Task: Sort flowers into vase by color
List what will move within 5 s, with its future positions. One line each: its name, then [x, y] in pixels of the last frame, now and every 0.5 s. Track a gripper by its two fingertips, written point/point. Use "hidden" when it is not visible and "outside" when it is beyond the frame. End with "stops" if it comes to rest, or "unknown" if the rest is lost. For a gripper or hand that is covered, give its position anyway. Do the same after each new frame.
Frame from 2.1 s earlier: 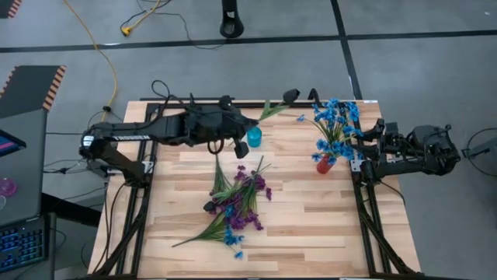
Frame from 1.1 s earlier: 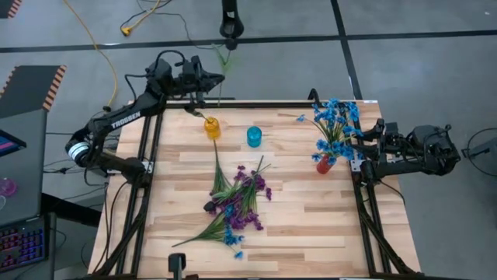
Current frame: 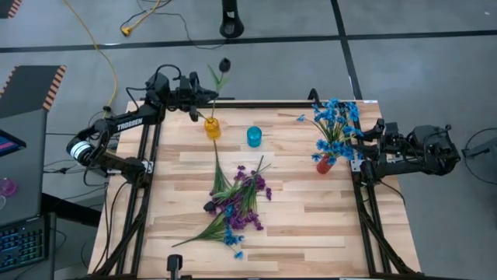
black tulip: [218, 89] [220, 94] [220, 94] [219, 95] [214, 100] stops
robot's left gripper: [218, 95]/[218, 95] [219, 99]/[219, 99] [219, 101]/[219, 101] [218, 97]/[218, 100] [213, 90]/[216, 96] [206, 83]/[209, 90] [202, 77]/[207, 85] [196, 62]/[202, 69] [205, 77]/[208, 87] [215, 121]/[215, 130] [223, 144]/[221, 153]
robot's right gripper: [350, 146]/[351, 136] [350, 146]/[351, 136] [350, 146]/[351, 136] [350, 146]/[351, 136] [350, 146]/[351, 136] [351, 146]/[351, 136] [351, 146]/[351, 136] [351, 146]/[351, 136] [351, 144]/[351, 135] [342, 144]/[343, 134] [331, 143]/[332, 131]

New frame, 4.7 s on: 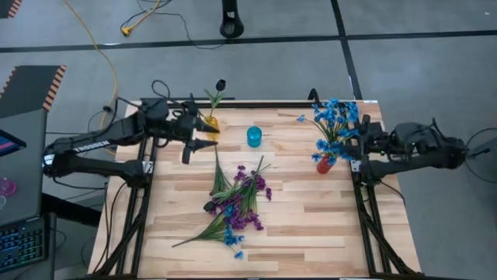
robot's left gripper: [219, 133]/[218, 142] [224, 147]/[222, 157] [226, 150]/[224, 160] stops
robot's right gripper: [334, 146]/[335, 135] [331, 139]/[333, 127] [324, 157]/[322, 144] [308, 184]/[306, 169] [280, 206]/[278, 191] [266, 213]/[264, 202] [255, 202]/[254, 192] [249, 189]/[250, 180] [249, 182]/[250, 173] stops

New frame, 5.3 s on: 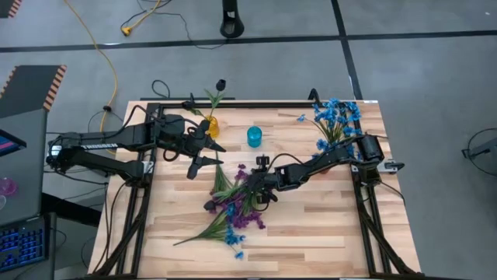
black tulip: [233, 191] [229, 184] [227, 180] [225, 163] [222, 145] [223, 128] [224, 127] [224, 128] [225, 129] [223, 128] [213, 116]
robot's left gripper: [225, 152]/[223, 162] [225, 152]/[223, 162] [222, 149]/[220, 159] [200, 138]/[200, 149] [191, 138]/[190, 148] [219, 133]/[219, 143] [234, 129]/[234, 140] [235, 133]/[235, 140] [235, 133]/[235, 135] [235, 134]/[235, 134] [219, 121]/[219, 121]
robot's right gripper: [251, 180]/[251, 177] [251, 179]/[251, 178] [251, 179]/[251, 178] [248, 173]/[248, 172] [240, 154]/[241, 153] [237, 140]/[237, 139] [237, 136]/[237, 135] [237, 136]/[237, 135] [237, 136]/[237, 135] [236, 137]/[237, 134] [235, 145]/[239, 134]

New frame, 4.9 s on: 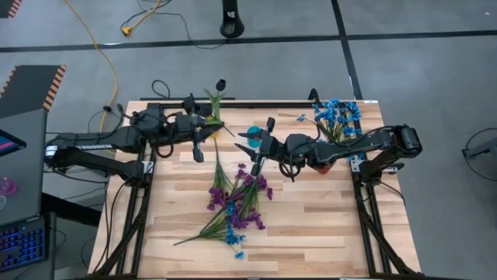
black tulip: [214, 118] [209, 109] [210, 113] [204, 111] [202, 107] [201, 110] [200, 112] stops
robot's left gripper: [224, 124]/[224, 124] [212, 114]/[212, 114] [212, 114]/[212, 114] [207, 111]/[207, 111] [206, 108]/[206, 108] [204, 109]/[205, 109] [202, 108]/[206, 111] [203, 109]/[210, 116] [202, 119]/[208, 128] [200, 122]/[205, 132] [213, 140]/[213, 151]

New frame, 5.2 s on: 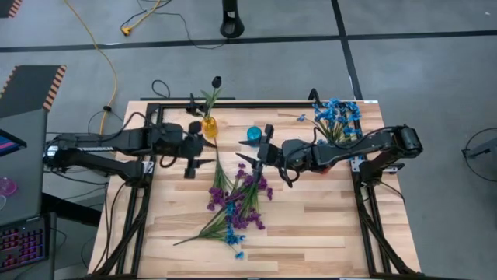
purple flower bunch: [221, 185] [221, 185] [221, 185] [221, 185] [221, 185] [222, 185] [222, 185] [222, 184] [221, 179] [215, 172] [211, 164]
robot's left gripper: [218, 149]/[216, 160] [219, 167]/[215, 177] [216, 164]/[209, 170] [218, 162]/[211, 167] [223, 170]/[215, 175] [222, 172]/[215, 177] [217, 176]/[216, 176] [215, 174]/[215, 174] [205, 171]/[205, 172] [202, 170]/[202, 170] [200, 171]/[200, 171]
robot's right gripper: [236, 153]/[239, 143] [237, 171]/[239, 159] [239, 181]/[240, 169] [241, 182]/[242, 171] [242, 188]/[243, 177] [249, 195]/[248, 183] [250, 197]/[249, 185] [250, 197]/[249, 185] [250, 196]/[249, 184] [250, 189]/[251, 177] [251, 189]/[251, 177]

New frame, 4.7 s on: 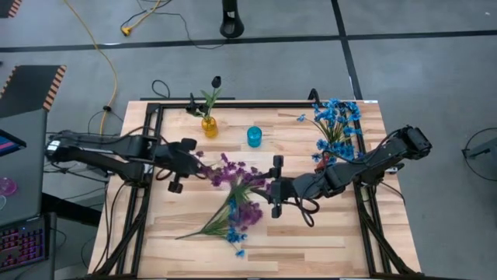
purple flower bunch: [212, 170] [210, 160] [222, 149] [232, 136] [236, 120] [237, 114] [238, 112] [238, 112] [240, 115] stops
robot's left gripper: [200, 171]/[200, 171] [208, 169]/[208, 169] [234, 153]/[234, 153] [249, 135]/[249, 135] [248, 119]/[248, 119] [248, 118]/[248, 118] [247, 116]/[247, 117] [246, 117]/[247, 118] [246, 113]/[250, 119] [247, 113]/[254, 123] [242, 117]/[247, 128]

